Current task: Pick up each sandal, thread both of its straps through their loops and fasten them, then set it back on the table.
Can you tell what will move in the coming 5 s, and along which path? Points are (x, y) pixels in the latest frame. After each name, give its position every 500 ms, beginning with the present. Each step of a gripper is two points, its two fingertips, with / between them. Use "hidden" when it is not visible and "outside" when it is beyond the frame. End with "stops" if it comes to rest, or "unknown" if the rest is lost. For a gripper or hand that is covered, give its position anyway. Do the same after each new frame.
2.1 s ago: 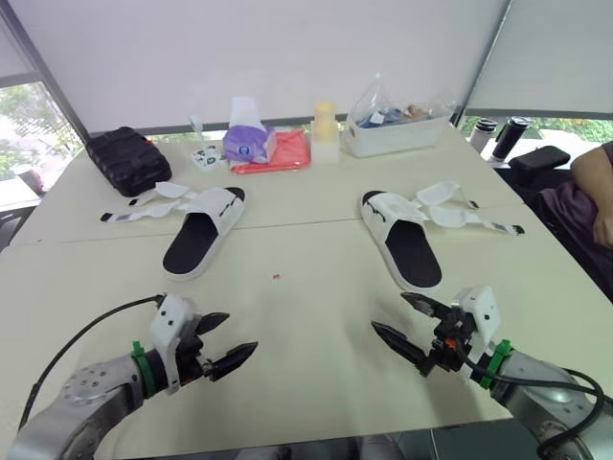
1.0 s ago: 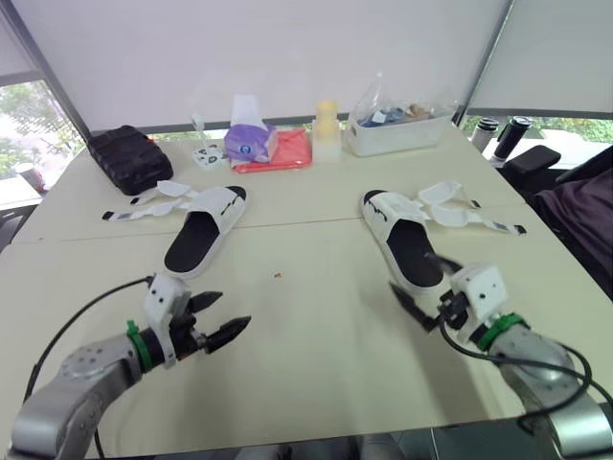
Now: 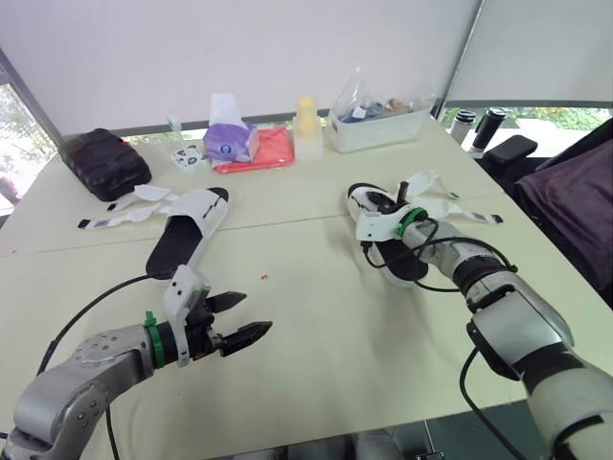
white and black strap sandal: (386, 233) (378, 277) (367, 303) (354, 317) (345, 328) (351, 329) stops
left gripper: (247, 295)/(273, 323) (240, 288)/(265, 313) (240, 287)/(264, 313) (246, 292)/(268, 319) (256, 301)/(275, 334) (275, 318)/(279, 338) (287, 332)/(283, 337) (295, 332)/(290, 338) (301, 324)/(297, 331) (307, 318)/(302, 326) (307, 320)/(303, 328)
right gripper: (369, 193)/(368, 204) (349, 256)/(353, 262) (344, 286)/(351, 296) (349, 294)/(357, 312) (364, 289)/(371, 317) (388, 239)/(384, 277) (375, 222)/(368, 263) (358, 225)/(354, 256) (345, 228)/(344, 245) (335, 230)/(338, 237) (351, 230)/(353, 241)

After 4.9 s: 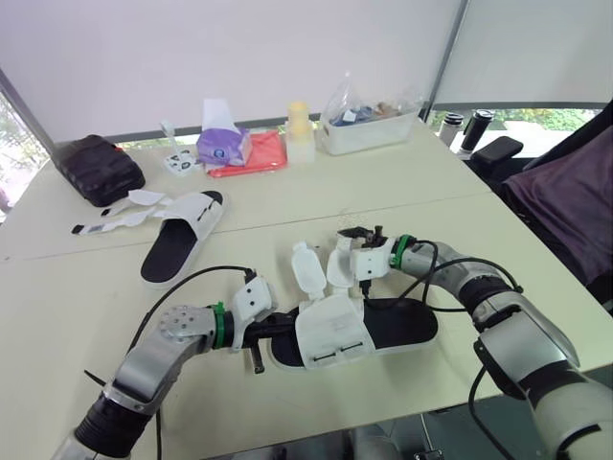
white and black strap sandal: (351, 330) (350, 330) (358, 332) (352, 330) (352, 330) (352, 330) (352, 330) (356, 331) (363, 333) stops
right gripper: (337, 232)/(343, 240) (408, 220)/(394, 248) (356, 227)/(369, 246) (340, 227)/(351, 247) (346, 215)/(351, 219) (370, 235)/(372, 254) (394, 255)/(393, 288) (402, 289)/(399, 326) (384, 339)/(378, 371) (363, 369)/(356, 389) (350, 357)/(349, 361)

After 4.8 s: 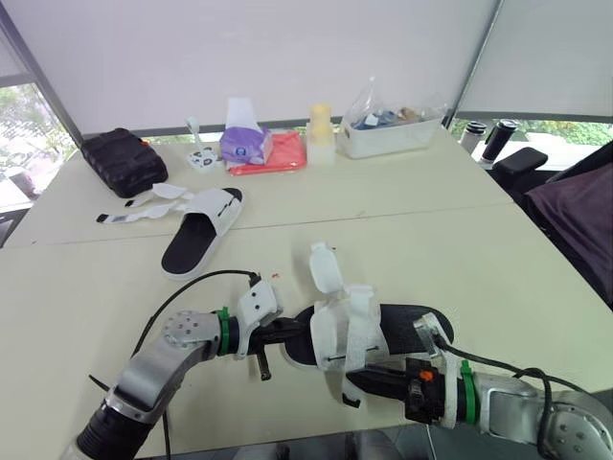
right gripper: (347, 373)/(346, 377) (356, 334)/(354, 338) (361, 314)/(358, 318) (362, 317)/(359, 322) (362, 325)/(359, 328) (368, 333)/(365, 338) (390, 319)/(387, 333) (387, 338)/(380, 358) (366, 360)/(362, 373) (371, 401)/(372, 409) (394, 451)/(395, 458)

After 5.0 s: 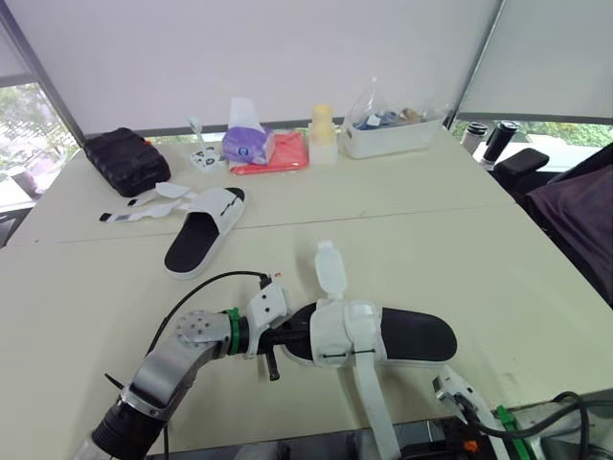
white and black strap sandal: (368, 334) (369, 333) (369, 322) (368, 324) (368, 327) (368, 326) (368, 324) (365, 324) stops
left gripper: (319, 328)/(315, 334) (320, 327)/(316, 333) (323, 326)/(319, 333) (324, 315)/(320, 323) (325, 309)/(321, 317) stops
right gripper: (394, 451)/(395, 458) (367, 365)/(368, 375) (347, 294)/(345, 301) (362, 271)/(354, 281) (365, 260)/(358, 270) (355, 257)/(353, 262) (348, 255)/(347, 259) (343, 274)/(343, 278) (347, 231)/(347, 234) (320, 241)/(329, 249) (284, 219)/(301, 235)

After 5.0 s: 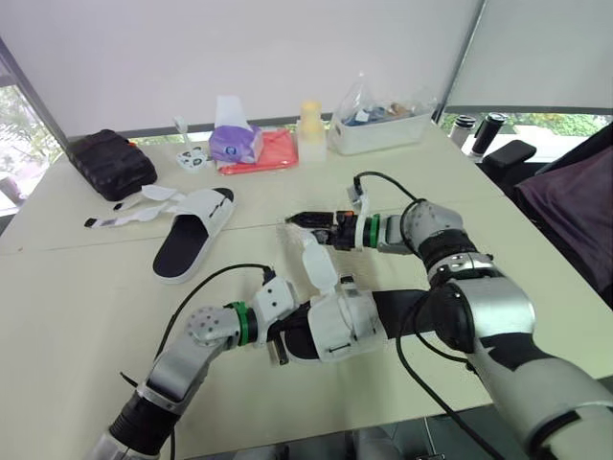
white and black strap sandal: (363, 322) (360, 321) (358, 321) (357, 321) (356, 321) (356, 319) (354, 309) (361, 302) (372, 297) (381, 293) (381, 293)
left gripper: (323, 310)/(319, 318) (321, 310)/(318, 318) (320, 310)/(317, 318) (319, 310)/(316, 318) (317, 310)/(314, 318) (317, 308)/(314, 316) (317, 306)/(314, 315) (318, 306)/(316, 314) (318, 307)/(318, 313) (319, 308)/(320, 312) (322, 298)/(320, 304)
right gripper: (284, 219)/(301, 235) (305, 216)/(320, 228) (313, 229)/(326, 238) (296, 243)/(307, 254) (277, 226)/(287, 241) (282, 225)/(285, 229) (307, 239)/(293, 256) (324, 251)/(314, 275) (337, 264)/(342, 290) (345, 272)/(365, 302) (342, 267)/(362, 300)

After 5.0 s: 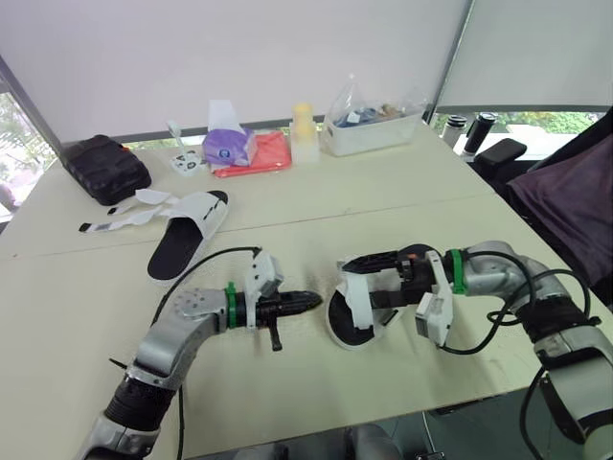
white and black strap sandal: (381, 293) (387, 292) (386, 291) (386, 291) (389, 296) (391, 300) stops
left gripper: (322, 298)/(320, 304) (349, 318)/(344, 324) (345, 317)/(341, 322) (345, 317)/(341, 322) (343, 299)/(339, 303) (341, 288)/(338, 292) (331, 291)/(330, 296) (331, 305)/(330, 310) (346, 323)/(341, 328) (351, 324)/(346, 329) (352, 324)/(347, 329)
right gripper: (342, 267)/(362, 300) (346, 270)/(365, 300) (370, 255)/(382, 285) (388, 250)/(394, 289) (411, 281)/(413, 313) (419, 321)/(416, 345) (407, 334)/(403, 347) (391, 316)/(388, 321) (374, 285)/(371, 288) (365, 285)/(362, 288) (369, 295)/(366, 298)

